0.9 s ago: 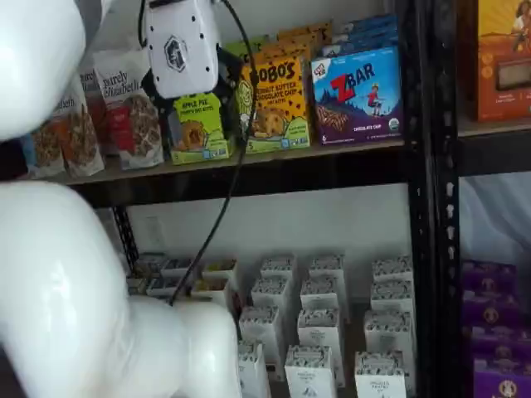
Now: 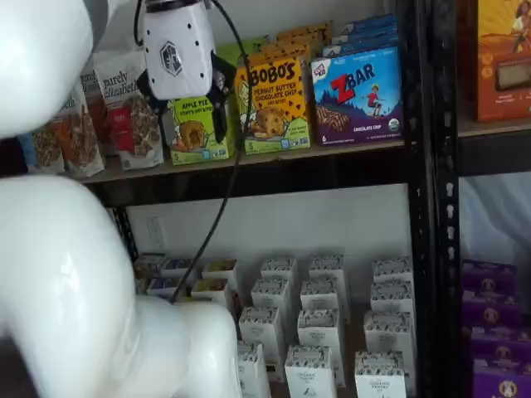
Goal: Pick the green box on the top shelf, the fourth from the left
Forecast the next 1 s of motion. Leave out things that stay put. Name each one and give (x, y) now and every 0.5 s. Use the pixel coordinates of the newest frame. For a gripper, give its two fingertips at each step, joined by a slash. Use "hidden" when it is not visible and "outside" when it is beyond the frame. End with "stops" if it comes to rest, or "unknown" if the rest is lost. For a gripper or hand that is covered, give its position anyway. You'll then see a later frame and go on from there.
white gripper with black fingers: (167, 151)/(220, 142) (164, 144)/(215, 136) (163, 141)/(209, 134)

